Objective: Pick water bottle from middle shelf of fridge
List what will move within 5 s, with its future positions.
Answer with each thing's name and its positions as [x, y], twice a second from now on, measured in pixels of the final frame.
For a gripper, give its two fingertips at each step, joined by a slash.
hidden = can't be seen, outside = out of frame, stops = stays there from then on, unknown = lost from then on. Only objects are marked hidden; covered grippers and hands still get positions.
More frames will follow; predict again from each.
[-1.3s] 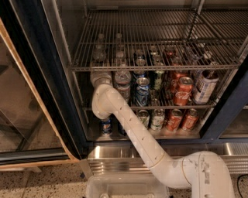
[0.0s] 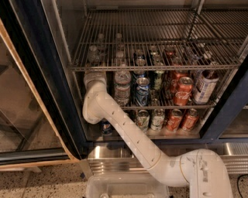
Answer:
clear plastic water bottle: [95, 65] [97, 66] [96, 67] [95, 70] [95, 72] [93, 74] [91, 77] [91, 79] [90, 81] [89, 82] [89, 84]
robot gripper: [87, 64]/[103, 64] [88, 65]/[105, 65] [88, 67]/[104, 67] [86, 70]/[103, 70] [85, 73]/[103, 72] [84, 74]/[101, 73] [82, 77]/[100, 76] [82, 79]/[100, 78] [81, 81]/[99, 79] [80, 84]/[99, 81] [79, 86]/[98, 84]

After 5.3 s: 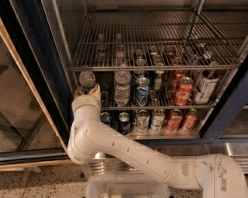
clear plastic water bottle: [89, 85] [88, 86] [88, 86] [88, 87] [90, 89] [89, 91] [88, 92] [88, 93] [86, 94] [90, 102] [97, 107]
robot gripper: [79, 88]/[98, 85] [78, 89]/[97, 86] [77, 90]/[97, 86] [78, 91]/[98, 88] [79, 93]/[99, 90] [78, 95]/[99, 92] [77, 96]/[98, 94] [77, 97]/[97, 94] [75, 99]/[96, 96] [79, 106]/[100, 104] [86, 111]/[108, 109]

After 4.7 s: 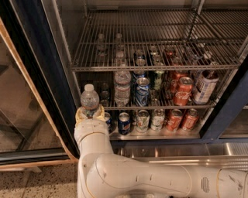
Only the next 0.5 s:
clear plastic water bottle: [91, 105] [101, 108]
robot gripper: [80, 109]/[102, 106] [89, 112]/[112, 111]

